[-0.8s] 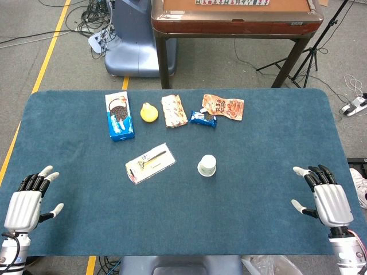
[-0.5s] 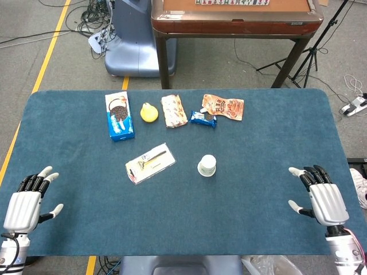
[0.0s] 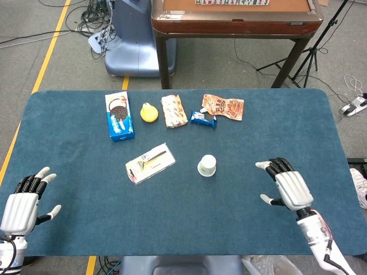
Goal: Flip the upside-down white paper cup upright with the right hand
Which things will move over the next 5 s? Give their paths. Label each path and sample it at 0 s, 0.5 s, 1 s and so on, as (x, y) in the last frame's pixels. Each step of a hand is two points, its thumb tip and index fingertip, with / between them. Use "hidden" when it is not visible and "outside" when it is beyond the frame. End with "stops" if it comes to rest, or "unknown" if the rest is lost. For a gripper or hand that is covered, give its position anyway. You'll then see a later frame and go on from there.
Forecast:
white paper cup: (207, 166) (207, 166) (207, 166) (207, 166) (207, 165) (212, 160) (219, 153) (214, 154) (208, 157) stops
left robot hand: (60, 206)/(55, 175) (59, 207)/(54, 176) (58, 208)/(54, 177) (57, 209)/(52, 177) stops
right robot hand: (261, 195)/(256, 164) (234, 181)/(226, 153) (217, 175)/(208, 149) (213, 174)/(204, 151) (213, 172)/(205, 153) (216, 168)/(207, 150) (220, 162)/(210, 144) (218, 163)/(205, 139) (217, 163)/(204, 132) (221, 167)/(212, 140) (220, 168)/(210, 146)

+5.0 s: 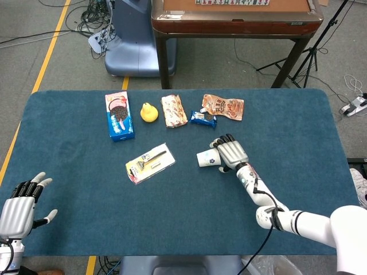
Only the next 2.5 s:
white paper cup: (209, 158) (207, 157) (210, 150) (216, 147) (212, 146) (212, 146)
right robot hand: (220, 168)/(210, 146) (218, 164)/(211, 147) (220, 156)/(209, 139) (217, 155)/(209, 140) (213, 155)/(200, 133) (227, 151)/(210, 123)

